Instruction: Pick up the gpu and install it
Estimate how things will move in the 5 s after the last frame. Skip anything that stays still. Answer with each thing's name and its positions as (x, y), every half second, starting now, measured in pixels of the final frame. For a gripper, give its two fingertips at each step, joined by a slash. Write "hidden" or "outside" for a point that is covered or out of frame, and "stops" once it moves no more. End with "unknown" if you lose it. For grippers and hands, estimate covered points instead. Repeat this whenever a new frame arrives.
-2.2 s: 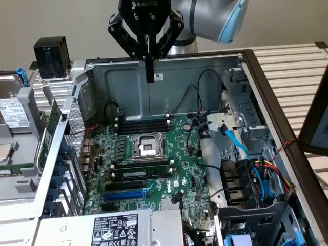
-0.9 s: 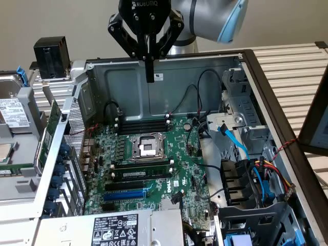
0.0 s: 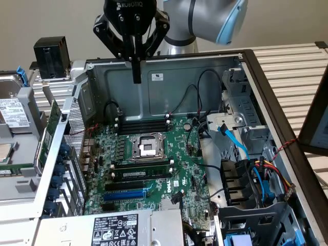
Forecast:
gripper: (144, 89)/(143, 89) (129, 90)/(129, 90) (114, 91)/(114, 91) (100, 93)/(99, 93) (85, 94)/(85, 94) (71, 95)/(70, 95) (56, 96)/(56, 96) (42, 97)/(42, 97) (29, 97)/(28, 97) (16, 97)/(15, 97) (3, 98)/(3, 98)

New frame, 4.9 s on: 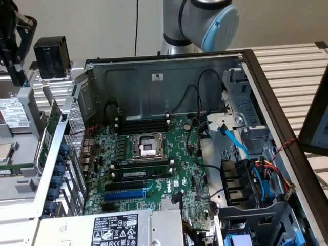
gripper: (5, 98)/(5, 98) (0, 98)/outside outside outside outside outside outside outside outside outside outside

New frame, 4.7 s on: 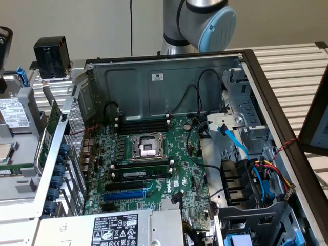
gripper: outside outside outside (1, 113)/outside (5, 114)/outside (7, 118)/outside (9, 121)/outside (9, 125)/outside (12, 130)/outside (17, 134)/outside (25, 137)/(3, 139)

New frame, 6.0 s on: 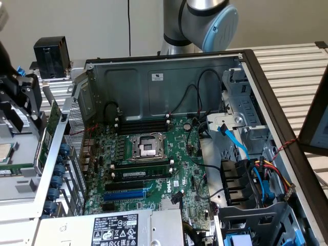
gripper: (29, 142)/(8, 144) (31, 144)/(11, 146) (30, 146)/(9, 148) (32, 147)/(12, 149) (33, 150)/(14, 152) (35, 151)/(16, 153) (37, 151)/(17, 153) (38, 151)/(19, 153) (37, 151)/(19, 154) (39, 153)/(21, 156) (40, 155)/(22, 158)

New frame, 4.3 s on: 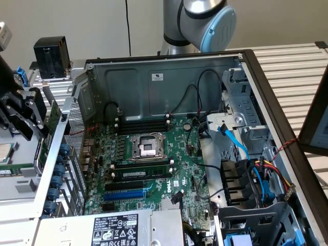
gripper: (38, 152)/(20, 155) (40, 154)/(22, 157) (41, 155)/(23, 158) (43, 156)/(24, 160) (46, 159)/(27, 162) (46, 159)/(28, 162) (46, 159)/(27, 162) (45, 160)/(26, 163) (45, 161)/(26, 164) (43, 164)/(24, 167) (44, 164)/(25, 167)

